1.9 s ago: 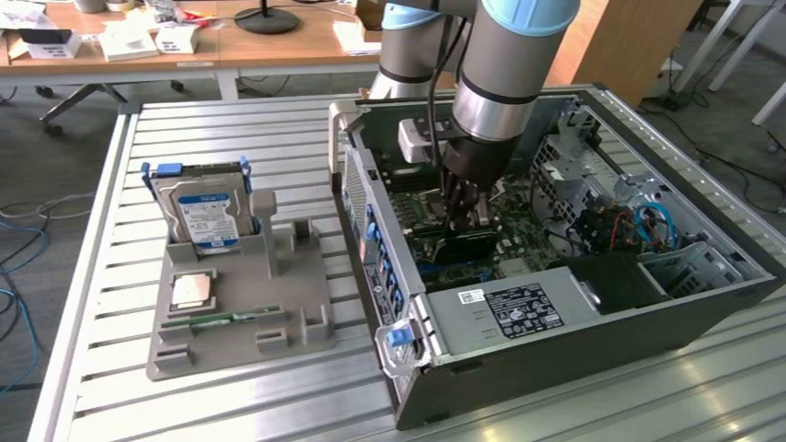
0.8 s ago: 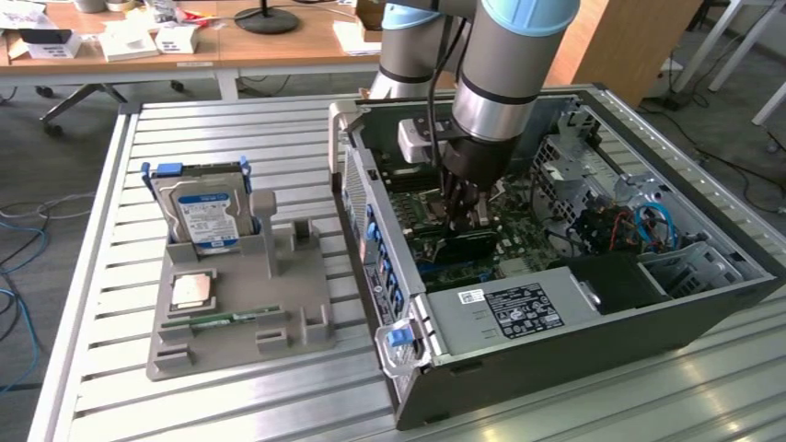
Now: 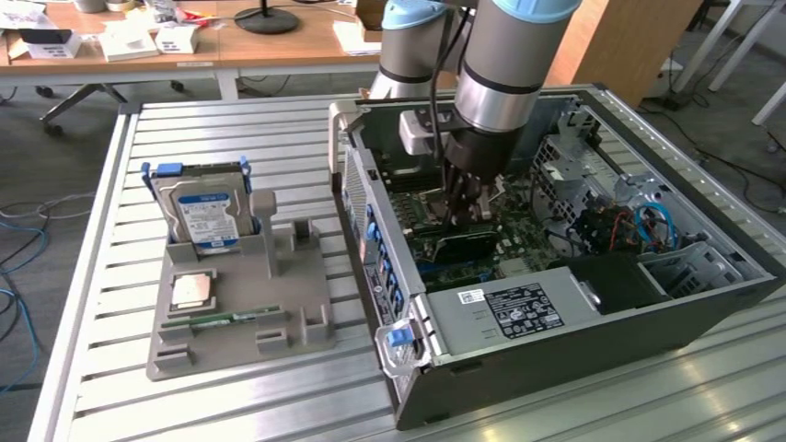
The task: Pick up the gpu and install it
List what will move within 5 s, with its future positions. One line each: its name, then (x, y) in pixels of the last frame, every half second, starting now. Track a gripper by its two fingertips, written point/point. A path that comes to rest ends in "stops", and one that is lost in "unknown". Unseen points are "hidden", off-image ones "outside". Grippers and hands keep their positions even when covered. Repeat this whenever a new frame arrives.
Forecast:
gripper: (451, 225)/(451, 226) (452, 222)/(452, 222) (453, 219)/(453, 220) (453, 217)/(453, 218) (454, 215)/(454, 216) (455, 213)/(455, 214) stops

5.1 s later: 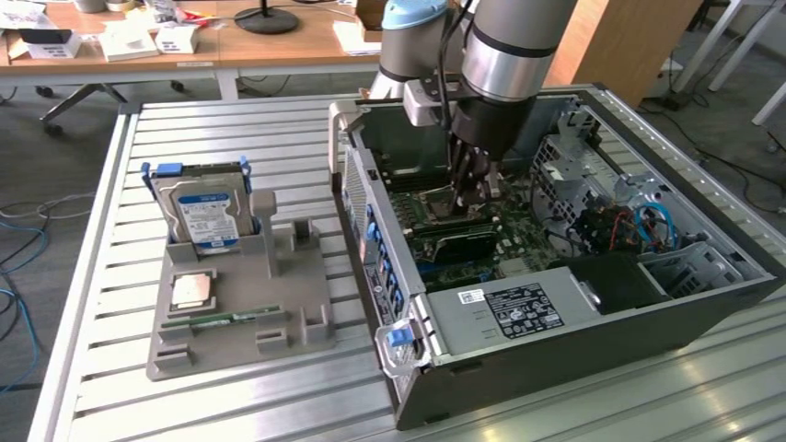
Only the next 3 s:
gripper: (456, 209)/(456, 209) (457, 207)/(457, 207) (458, 204)/(458, 204) (459, 199)/(459, 200) (460, 195)/(460, 195) stops

